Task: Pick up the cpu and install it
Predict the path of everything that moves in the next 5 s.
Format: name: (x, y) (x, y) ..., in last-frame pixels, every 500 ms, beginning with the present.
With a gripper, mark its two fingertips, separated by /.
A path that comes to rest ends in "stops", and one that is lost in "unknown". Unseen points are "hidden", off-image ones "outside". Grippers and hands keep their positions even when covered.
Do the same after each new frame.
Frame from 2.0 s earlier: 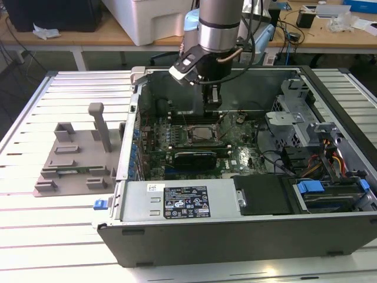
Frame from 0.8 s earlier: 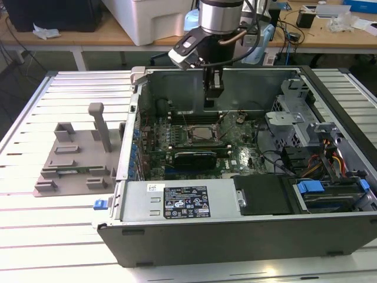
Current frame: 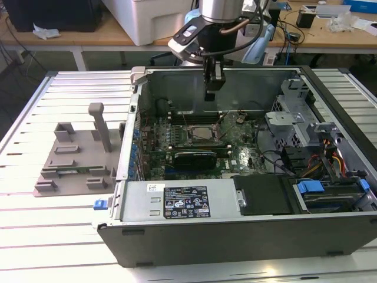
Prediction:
gripper: (209, 99)/(209, 99) (209, 99)/(209, 99) (210, 99)/(210, 99) (222, 99)/(222, 98) (236, 101)/(236, 101) (241, 107)/(241, 107) (241, 111)/(240, 111) (240, 116)/(239, 115) (237, 117)/(237, 117) (233, 117)/(233, 117) (231, 117)/(231, 117)

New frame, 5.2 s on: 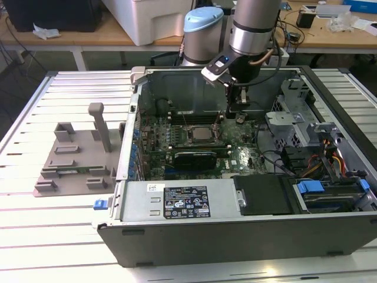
metal CPU socket load plate: (217, 123) (216, 123) (215, 123) (214, 123) (208, 125) (203, 131) stops
gripper: (229, 117)/(229, 117) (227, 117)/(227, 117) (226, 117)/(226, 117) (224, 117)/(224, 117) (221, 117)/(221, 117) (214, 120)/(214, 120) (204, 123)/(204, 123) (197, 127)/(197, 126) (194, 130)/(194, 130) stops

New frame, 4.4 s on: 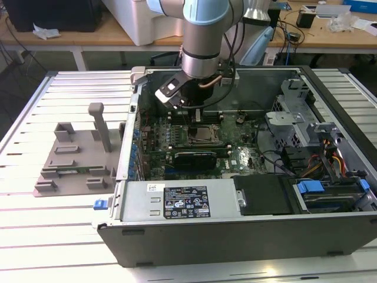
gripper: (192, 132)/(192, 132) (192, 133)/(192, 133) (195, 130)/(195, 130) (207, 132)/(207, 132) (208, 123)/(208, 123) (209, 117)/(209, 117) stops

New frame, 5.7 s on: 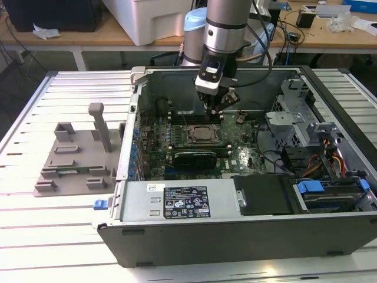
gripper: (210, 119)/(210, 118) (211, 119)/(211, 119) (211, 119)/(211, 119) (212, 119)/(211, 119) (212, 119)/(212, 119) (212, 119)/(212, 119) (213, 119)/(212, 119) (213, 119)/(213, 119) (213, 117)/(212, 117) (213, 117)/(212, 117) (201, 118)/(201, 118)

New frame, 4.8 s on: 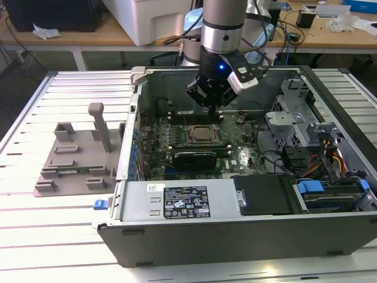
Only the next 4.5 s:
thin metal socket lever: (184, 119) (184, 119) (184, 119) (184, 119) (184, 119) (188, 119) (197, 120) stops
gripper: (208, 117)/(207, 117) (193, 118)/(193, 118) (182, 116)/(182, 116) (175, 112)/(175, 112) (175, 109)/(175, 109) (182, 108)/(182, 108) (192, 108)/(192, 108) (193, 108)/(192, 108) (193, 112)/(192, 112) (192, 114)/(192, 114)

